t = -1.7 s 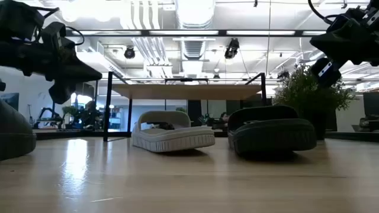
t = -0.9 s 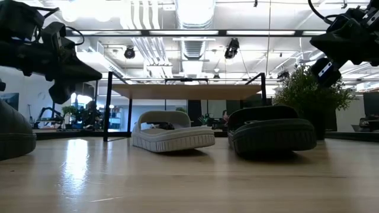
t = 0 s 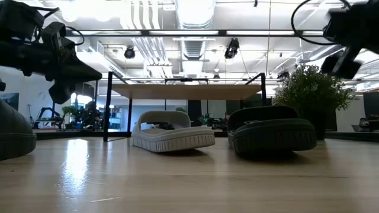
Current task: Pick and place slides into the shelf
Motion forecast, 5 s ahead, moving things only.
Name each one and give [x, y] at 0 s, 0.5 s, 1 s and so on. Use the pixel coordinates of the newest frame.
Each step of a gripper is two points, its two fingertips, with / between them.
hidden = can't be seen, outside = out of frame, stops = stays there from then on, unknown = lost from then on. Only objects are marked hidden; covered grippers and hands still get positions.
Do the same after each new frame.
white slide sandal: hidden hidden hidden hidden hidden hidden hidden [355, 71] [280, 33] [225, 49] [221, 84]
robot's right gripper: [334, 5]/[334, 5] outside [341, 21]/[342, 22] outside outside outside outside [377, 61]/[377, 61] [249, 32]/[249, 32] [207, 72]/[207, 72] [205, 104]/[205, 102]

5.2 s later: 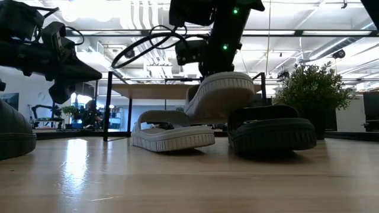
white slide sandal: [219, 98] [216, 106] [214, 111] [213, 112] [213, 112] [214, 112] [219, 118] [225, 126] [229, 130] stops
black slide sandal: [271, 131] [271, 131] [271, 131] [271, 131] [271, 131] [274, 130] [256, 92] [234, 46] [208, 32] [180, 61] [172, 69]
robot's right gripper: [205, 104]/[204, 98] [208, 87]/[207, 80] [230, 90]/[227, 83] [258, 56]/[253, 48] [274, 93]/[271, 84] [277, 120]/[274, 108] [283, 118]/[282, 117] [283, 52]/[283, 52] [200, 26]/[201, 26] [186, 66]/[186, 66] [180, 71]/[180, 71]

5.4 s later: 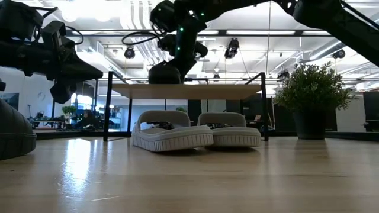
black slide sandal: [13, 133] [13, 133] [13, 133] [13, 133] [13, 133] [13, 133] [13, 133] [26, 130] [41, 129] [46, 130] [56, 130]
robot's left gripper: [101, 80]/[101, 80] [101, 80]/[101, 80] [105, 71]/[105, 71] [105, 17]/[105, 17] outside outside outside outside outside [36, 93]/[18, 104] [56, 110]/[50, 116]
robot's right gripper: [178, 79]/[181, 77] [176, 68]/[183, 64] [189, 22]/[198, 21] [203, 4]/[210, 4] [219, 5]/[226, 5] [221, 8]/[227, 5] [224, 21]/[230, 17] [227, 28]/[231, 23] [231, 12]/[237, 9] [233, 9]/[240, 7] [233, 2]/[240, 2]

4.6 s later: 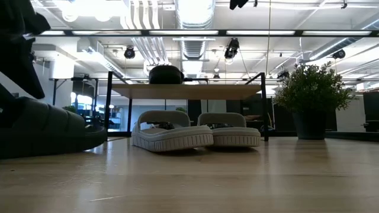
black slide sandal: [166, 75] [166, 75] [166, 75] [177, 78] [182, 80] [182, 80] [177, 78] stops
black slide sandal: [46, 130] [58, 130] [66, 46] [149, 28] [199, 33] [208, 60] [208, 52] [210, 55] [211, 65] [213, 76] [213, 76]
robot's left gripper: [37, 98]/[19, 110] [59, 112]/[58, 113] [94, 37]/[94, 37] [172, 14]/[172, 14] [198, 20]/[198, 20] [200, 61]/[200, 61] [201, 49]/[201, 49] [204, 51]/[204, 51] [204, 63]/[205, 66] [197, 32]/[201, 34] [175, 36]/[175, 36]
robot's right gripper: [233, 9]/[239, 7] outside outside outside outside outside outside outside outside outside [282, 15]/[283, 16]

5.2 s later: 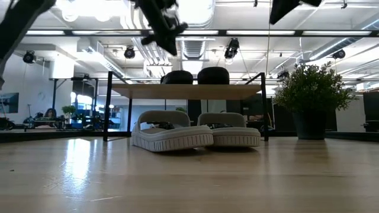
black slide sandal: [177, 78] [177, 78] [178, 77] [178, 76] [177, 75] [177, 75] [176, 74] [172, 74] [169, 74] [169, 74] [166, 72]
robot's left gripper: [175, 56]/[175, 56] [174, 76]/[174, 76] [176, 86]/[177, 86] [182, 78]/[183, 78] [155, 59]/[156, 59] [142, 76]/[142, 76] [142, 78]/[143, 78] [143, 78]/[144, 78] [156, 68]/[156, 68] [173, 71]/[173, 71] [182, 75]/[182, 75]
robot's right gripper: [269, 26]/[270, 26] [260, 54]/[260, 54] [257, 55]/[257, 55] [258, 55]/[258, 55] [245, 68]/[245, 68] [233, 86]/[233, 86] [227, 82]/[227, 82] [224, 81]/[224, 81] [217, 75]/[217, 75] [209, 82]/[209, 82] [204, 78]/[204, 78]

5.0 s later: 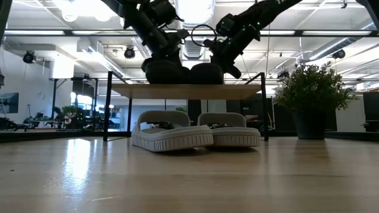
robot's left gripper: [182, 75]/[182, 75] [181, 74]/[181, 74] [180, 48]/[180, 48] [151, 57]/[152, 57] [142, 72]/[142, 72] [138, 74]/[138, 73] [139, 74]/[139, 74] [143, 72]/[144, 72] [164, 75]/[165, 75] [163, 74]/[163, 74] [165, 68]/[166, 68]
robot's right gripper: [204, 78]/[204, 78] [204, 77]/[204, 77] [222, 69]/[222, 69] [226, 76]/[226, 76] [223, 79]/[223, 79] [228, 80]/[228, 80] [218, 74]/[218, 74] [217, 73]/[217, 73] [220, 75]/[220, 75] [221, 77]/[221, 77] [217, 75]/[217, 75]

